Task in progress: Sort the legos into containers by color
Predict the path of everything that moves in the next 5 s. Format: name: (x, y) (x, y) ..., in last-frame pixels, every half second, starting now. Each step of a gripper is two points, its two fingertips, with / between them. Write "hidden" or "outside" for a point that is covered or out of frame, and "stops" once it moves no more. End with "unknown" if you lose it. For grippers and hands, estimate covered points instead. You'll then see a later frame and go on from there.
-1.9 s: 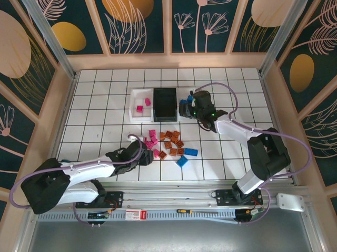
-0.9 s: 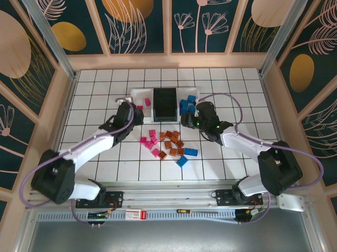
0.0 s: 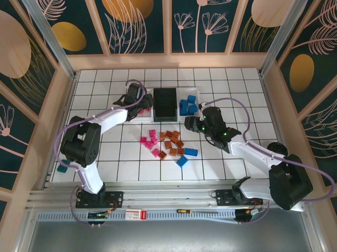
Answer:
pink lego brick: (154, 140) (154, 140) (154, 140) hidden hidden hidden hidden hidden hidden (140, 100) (140, 100)
robot's left gripper: (136, 102)/(148, 99) (139, 117)/(155, 116) (145, 145)/(158, 145) (149, 136)/(161, 137) (149, 138)/(159, 141) (152, 138)/(159, 140) (150, 127)/(155, 128) (135, 102)/(141, 100) (135, 97)/(150, 93) (129, 120)/(145, 116) (125, 124)/(141, 120)
robot's right gripper: (187, 120)/(197, 120) (186, 122)/(196, 122) (183, 125)/(193, 124) (183, 125)/(193, 125) (183, 125)/(193, 125) (184, 125)/(194, 124) (184, 125)/(194, 124) (184, 125)/(194, 124) (176, 136)/(185, 134) (157, 155)/(165, 150) (152, 160)/(159, 155)

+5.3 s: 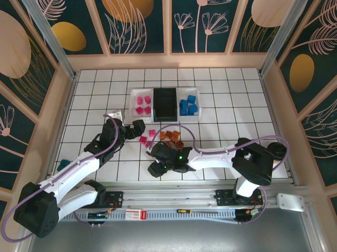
robot's left gripper: (125, 126)/(141, 122) (124, 127)/(140, 123) (124, 129)/(140, 125) (124, 130)/(140, 126) (125, 135)/(141, 131) (130, 139)/(143, 137) (135, 137)/(147, 136) (138, 138)/(146, 138) (138, 130)/(143, 130) (137, 99)/(142, 98) (135, 99)/(150, 96)
robot's right gripper: (152, 169)/(159, 162) (155, 167)/(163, 160) (153, 168)/(156, 165) (159, 126)/(163, 124) (161, 105)/(165, 104) (159, 104)/(169, 102) (164, 111)/(174, 109) (166, 110)/(176, 109) (171, 118)/(180, 116) (173, 128)/(183, 126) (167, 137)/(176, 134)

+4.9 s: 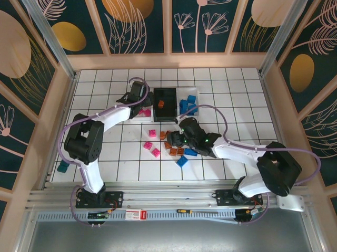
orange lego brick: (163, 135) hidden hidden hidden hidden hidden hidden hidden (163, 102) stops
robot's left gripper: (136, 98)/(149, 96) (128, 111)/(145, 107) (122, 122)/(139, 118) (122, 124)/(139, 120) (126, 130)/(143, 127) (129, 136)/(146, 134) (133, 138)/(149, 136) (133, 141)/(149, 139) stops
robot's right gripper: (169, 136)/(178, 133) (158, 133)/(167, 130) (158, 135)/(164, 133) (163, 134)/(166, 133) (164, 108)/(167, 107) (159, 99)/(166, 98) (166, 114)/(176, 112) (165, 133)/(174, 130) (164, 133)/(173, 129) stops

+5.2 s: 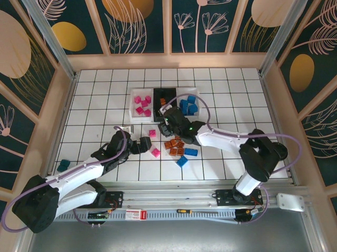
pink lego brick: (152, 133) (152, 133) (152, 133) (152, 133) hidden hidden hidden hidden hidden hidden (138, 108)
robot's left gripper: (133, 142)/(148, 140) (132, 142)/(148, 140) (128, 133)/(145, 131) (138, 140)/(152, 141) (145, 131)/(155, 133) (148, 130)/(153, 131) (138, 105)/(143, 104) (134, 98)/(146, 96) (134, 107)/(152, 104) (129, 122)/(146, 120) (127, 125)/(145, 122)
robot's right gripper: (162, 125)/(168, 122) (161, 102)/(166, 100) (161, 101)/(172, 99) (173, 111)/(183, 110) (177, 111)/(188, 110) (180, 111)/(191, 111) (182, 116)/(193, 116) (181, 125)/(191, 124) (180, 143)/(190, 141) (175, 134)/(185, 133) (176, 134)/(182, 134)

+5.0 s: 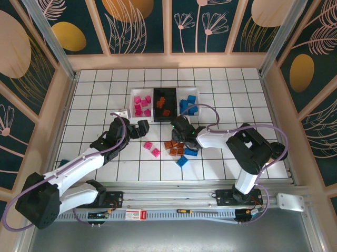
orange lego brick: (174, 143) (173, 143) (173, 143) (173, 143) (173, 143) hidden hidden hidden hidden (168, 108) (168, 108)
robot's left gripper: (127, 125)/(145, 122) (129, 128)/(145, 125) (129, 136)/(146, 134) (133, 139)/(149, 137) (133, 139)/(149, 138) (133, 139)/(149, 138) (134, 139)/(150, 138) (135, 139)/(151, 138) (141, 137)/(158, 138) (174, 155)/(185, 163) (177, 158)/(185, 164)
robot's right gripper: (176, 134)/(182, 134) (175, 120)/(179, 120) (160, 104)/(165, 104) (160, 105)/(170, 103) (169, 135)/(178, 133) (169, 141)/(175, 139) (171, 136)/(174, 135) (163, 103)/(167, 102) (162, 99)/(171, 98) (185, 108)/(194, 109) (189, 109)/(199, 110)

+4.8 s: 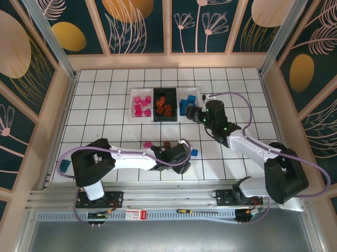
long blue lego brick: (191, 152) (191, 152) (191, 152) (191, 152) (191, 152) (191, 152) hidden hidden (189, 123) (189, 114) (189, 105)
robot's left gripper: (176, 157)/(186, 164) (180, 159)/(184, 163) (176, 127)/(181, 129) (186, 98)/(190, 99) (188, 89)/(199, 90) (170, 99)/(186, 100) (153, 121)/(168, 122) (151, 121)/(166, 121) (143, 128)/(159, 128) (137, 136)/(152, 135) (136, 137)/(152, 136)
robot's right gripper: (188, 109)/(198, 110) (192, 108)/(202, 110) (196, 111)/(205, 113) (199, 119)/(208, 121) (197, 123)/(207, 124) (183, 139)/(193, 138) (179, 152)/(189, 151) (185, 160)/(189, 159) (184, 129)/(188, 128) (183, 95)/(187, 95) (186, 95)/(195, 95)

